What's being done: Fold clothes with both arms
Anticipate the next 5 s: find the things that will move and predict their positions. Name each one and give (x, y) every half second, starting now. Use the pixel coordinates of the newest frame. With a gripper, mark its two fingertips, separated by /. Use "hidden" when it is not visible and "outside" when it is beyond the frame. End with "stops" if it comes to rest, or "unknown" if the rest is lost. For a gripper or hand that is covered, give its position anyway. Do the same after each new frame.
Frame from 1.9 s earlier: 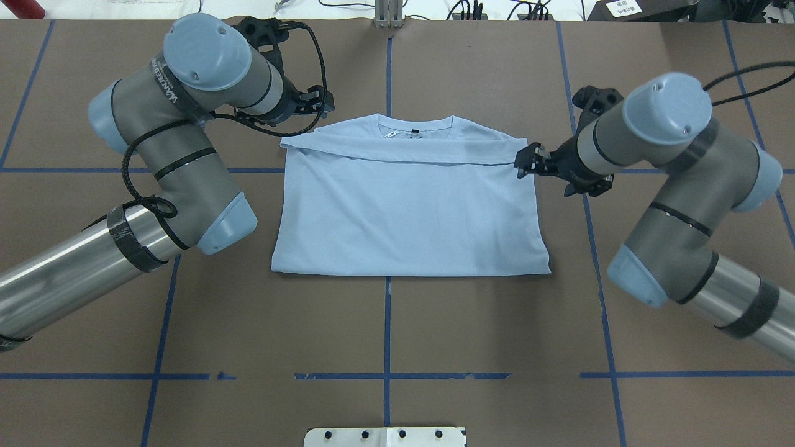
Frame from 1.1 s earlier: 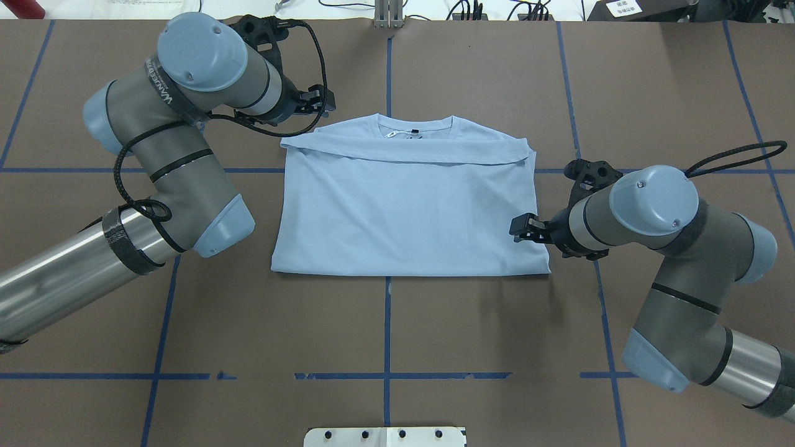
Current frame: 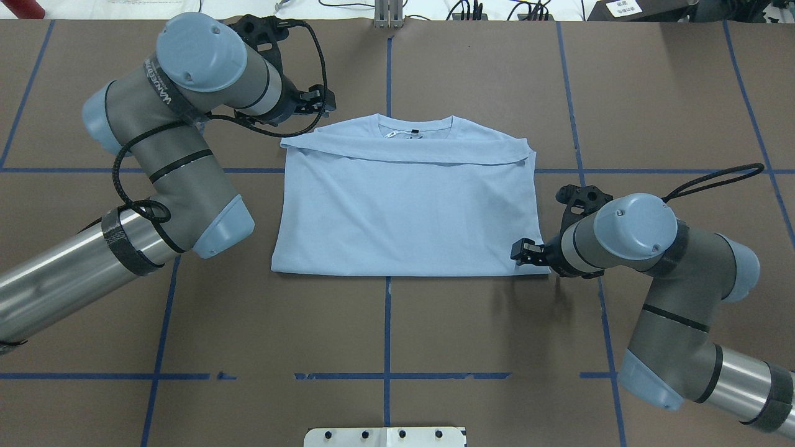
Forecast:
light blue T-shirt: (410, 201) (410, 201) (410, 201) (432, 227) (469, 282) (490, 319) (493, 327) stops
robot's left gripper: (278, 120)/(325, 112) (277, 121)/(323, 114) (276, 122)/(322, 115) (276, 120)/(323, 113) (270, 123)/(317, 115) (270, 122)/(318, 115) (278, 135)/(326, 128) (300, 203)/(347, 190) (303, 264)/(348, 246) (316, 316)/(360, 292) (314, 316)/(357, 293)
robot's right gripper: (520, 261)/(561, 271) (531, 264)/(547, 268) (541, 266)/(542, 266) (561, 312)/(561, 312) (585, 399)/(585, 399) outside (568, 435)/(602, 442) (540, 291)/(589, 308) (540, 213)/(587, 230) (539, 204)/(586, 220) (544, 195)/(590, 214)

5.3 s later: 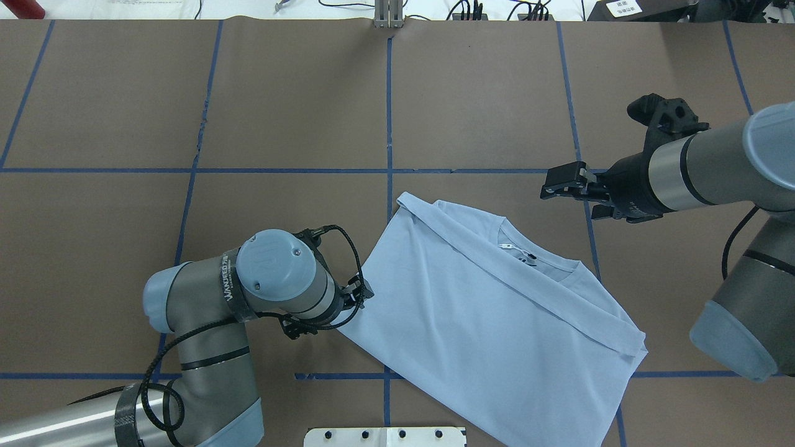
light blue T-shirt: (493, 327) (493, 327) (488, 321) (482, 314) (459, 293) (422, 262) (401, 237) (383, 212) (375, 201) stops
robot's left gripper: (317, 327)/(360, 304) (326, 326)/(356, 311) (335, 318)/(346, 312) (338, 300)/(338, 300) (311, 232)/(311, 232) (306, 169)/(306, 169) (309, 112)/(310, 111) (303, 81)/(303, 81) (290, 72)/(317, 65) (278, 88)/(318, 78) (270, 113)/(312, 103)
robot's right gripper: (544, 194)/(590, 212) (545, 194)/(591, 213) (545, 194)/(592, 213) (546, 194)/(593, 213) (546, 194)/(593, 213) (547, 194)/(594, 213) (548, 195)/(595, 213) (549, 191)/(596, 210) (549, 190)/(595, 208) (541, 204)/(588, 217) (493, 221)/(544, 221)

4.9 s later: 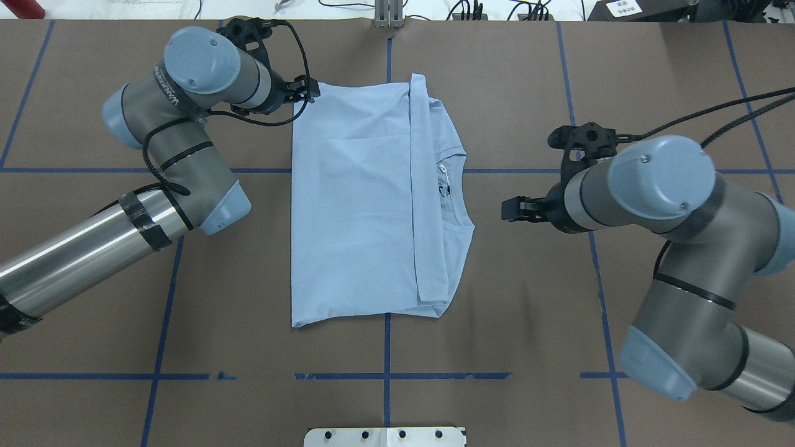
light blue T-shirt: (375, 201) (375, 201) (375, 201) (375, 201) (375, 201) (375, 201) (375, 201) (375, 201) (375, 201) (384, 205) (396, 211)
robot's left gripper: (270, 109)/(311, 98) (263, 129)/(308, 118) (238, 150)/(283, 140) stops
robot's right gripper: (511, 217)/(561, 219) (455, 239)/(504, 235) (424, 275)/(470, 259) (406, 289)/(446, 268) (407, 292)/(437, 269) (408, 299)/(428, 279) (413, 301)/(427, 288) (421, 294)/(428, 287) (428, 281)/(429, 280) (449, 265)/(450, 265) (501, 285)/(502, 285)

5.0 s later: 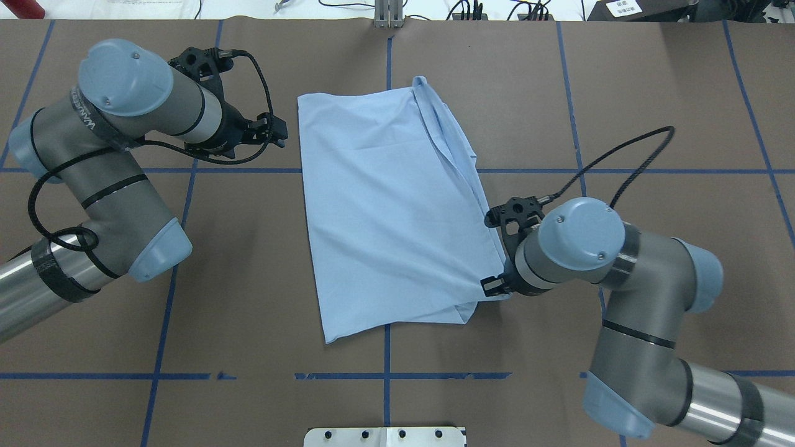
light blue T-shirt: (396, 211) (411, 226) stops
robot's left gripper: (236, 153)/(281, 143) (235, 153)/(280, 143) (240, 160)/(285, 150) (285, 229)/(328, 211) (318, 282)/(357, 255) (329, 309)/(365, 277) (331, 335)/(368, 302) (333, 353)/(367, 319) (331, 352)/(364, 320) (334, 366)/(367, 334) (334, 368)/(365, 339)
robot's right gripper: (503, 287)/(504, 287) (521, 304)/(534, 302) (502, 263)/(548, 259) (502, 212)/(551, 212) (500, 206)/(549, 209) (496, 204)/(546, 208) (489, 208)/(539, 211) stops

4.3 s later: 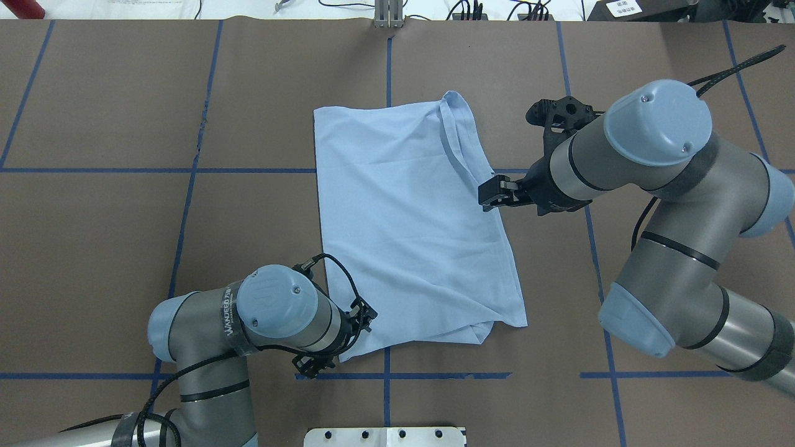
robot's left gripper: (333, 360)/(367, 328) (334, 369)/(366, 339) (334, 365)/(363, 338) (345, 358)/(358, 345) (347, 357)/(354, 350) (344, 359)/(355, 348) (344, 360)/(355, 349) (345, 360)/(354, 352) (344, 357)/(345, 356) (336, 361)/(337, 360) (335, 361)/(336, 361)
robot's right gripper: (486, 207)/(536, 210) (486, 206)/(536, 210) (488, 203)/(538, 207) (489, 202)/(539, 206) (489, 201)/(539, 205) (489, 201)/(539, 205) (489, 200)/(539, 205) (489, 201)/(539, 205) (489, 202)/(539, 207) (473, 231)/(522, 244) (461, 269)/(508, 290)

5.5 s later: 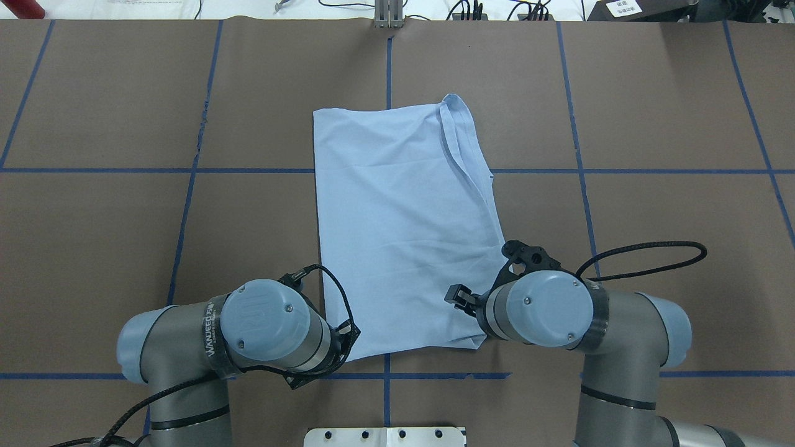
light blue T-shirt: (411, 232) (411, 232) (411, 233) (411, 233) (411, 234) (410, 234) (410, 235) (409, 235) (409, 236) (403, 251) (397, 268)
robot's left gripper: (336, 361)/(337, 361) (338, 362)/(339, 361) (339, 361)/(340, 361) (337, 362)/(338, 361) (338, 362)/(339, 361) (337, 362)/(338, 361) (338, 364)/(339, 364) (339, 364)/(340, 364) (339, 365)/(340, 364) (334, 370)/(336, 369) (329, 414)/(330, 413)
robot's right gripper: (460, 305)/(504, 328) (469, 319)/(513, 341) (476, 321)/(519, 343) (474, 324)/(511, 342) (472, 324)/(508, 342) (472, 325)/(499, 338) (473, 325)/(494, 336) (472, 326)/(477, 328) (472, 326)/(473, 327) (465, 331)/(467, 332) (454, 365)/(456, 366)

